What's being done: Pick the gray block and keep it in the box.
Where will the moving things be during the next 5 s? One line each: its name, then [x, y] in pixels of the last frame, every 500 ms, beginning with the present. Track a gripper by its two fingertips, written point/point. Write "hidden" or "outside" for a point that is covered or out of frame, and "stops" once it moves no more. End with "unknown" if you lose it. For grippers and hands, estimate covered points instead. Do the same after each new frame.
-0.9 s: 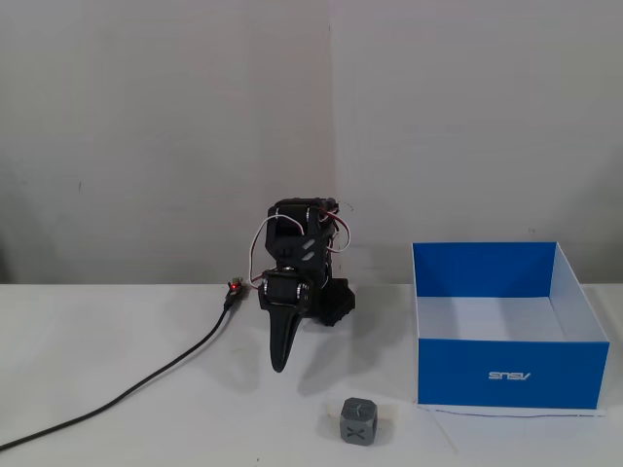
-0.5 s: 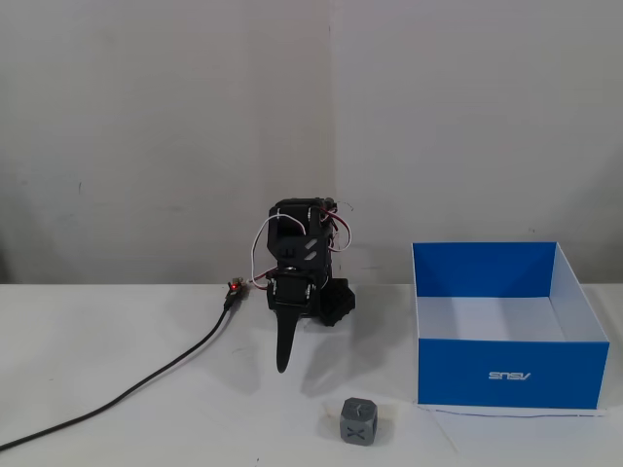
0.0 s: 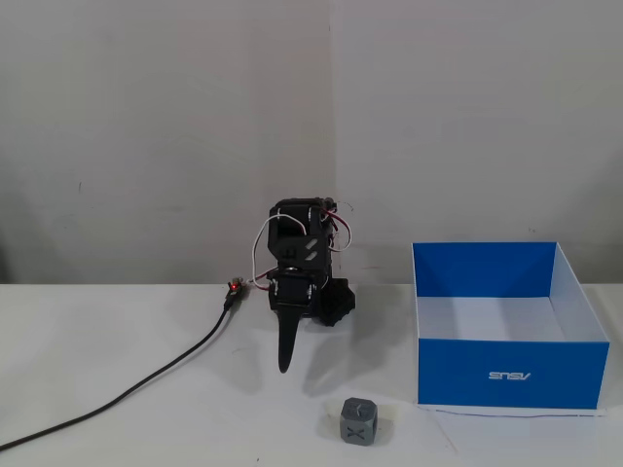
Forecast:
gray block: [358, 421] [358, 421] [358, 421] [358, 421] [358, 421] [359, 419] [360, 416] [379, 382] [428, 300] [484, 302] [491, 312]
gripper: [288, 373]/[288, 373] [291, 358]/[291, 358] [309, 360]/[309, 360] [340, 371]/[337, 375] [361, 382]/[346, 407] [363, 408]/[348, 441] [362, 413]/[354, 431] [365, 409]/[360, 425] [420, 317]/[424, 323] [472, 259]/[490, 259] [458, 290]/[483, 294]

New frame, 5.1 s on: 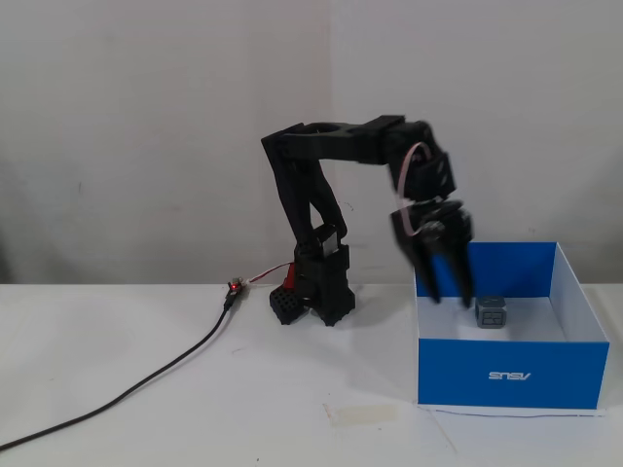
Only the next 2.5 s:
gripper: [442, 303]/[462, 307] [327, 353]/[327, 353] [278, 373]/[278, 373] stops

